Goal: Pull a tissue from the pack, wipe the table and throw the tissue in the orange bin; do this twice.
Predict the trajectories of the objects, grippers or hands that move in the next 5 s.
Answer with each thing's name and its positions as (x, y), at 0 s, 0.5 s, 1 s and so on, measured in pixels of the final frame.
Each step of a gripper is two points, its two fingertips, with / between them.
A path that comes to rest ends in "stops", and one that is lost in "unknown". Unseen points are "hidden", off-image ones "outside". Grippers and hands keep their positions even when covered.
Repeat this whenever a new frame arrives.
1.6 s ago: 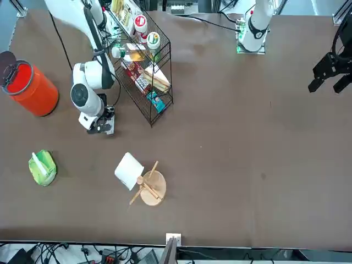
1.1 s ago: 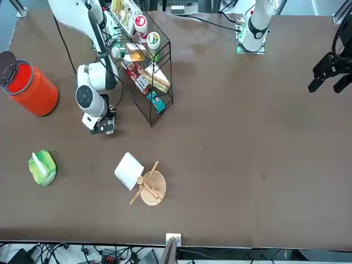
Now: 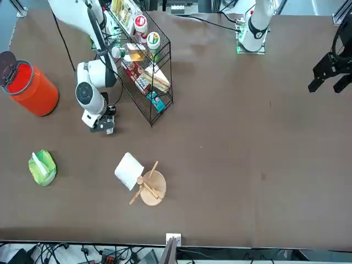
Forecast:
white tissue: (108, 122) (108, 121) (107, 120) (108, 121) (110, 124) (114, 127) (112, 126) (110, 123) stops
left gripper: (108, 124)/(109, 120) (105, 123)/(106, 119) (104, 123)/(105, 119) (105, 123)/(106, 119) (109, 125)/(110, 121) (115, 128)/(115, 124) (112, 128)/(113, 125) (107, 129)/(108, 125) (106, 128)/(107, 124) (110, 127)/(110, 123) (105, 124)/(105, 120)

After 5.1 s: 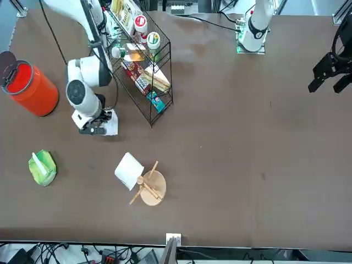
white tissue: (109, 122) (89, 113) (67, 101) (42, 89) (20, 80) (17, 79) (15, 77) (14, 77) (19, 78) (24, 79) hidden
left gripper: (103, 123)/(103, 119) (81, 114)/(82, 110) (59, 103)/(60, 99) (32, 92)/(33, 87) (10, 83)/(11, 79) (8, 83)/(8, 78) (5, 82)/(6, 78) (3, 83)/(4, 77) (4, 87)/(6, 73) (5, 91)/(8, 69) (8, 84)/(4, 60)

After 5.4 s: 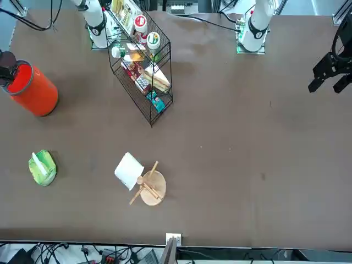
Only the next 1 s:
left gripper: (11, 79)/(1, 53) (13, 87)/(1, 61) (21, 92)/(7, 67)

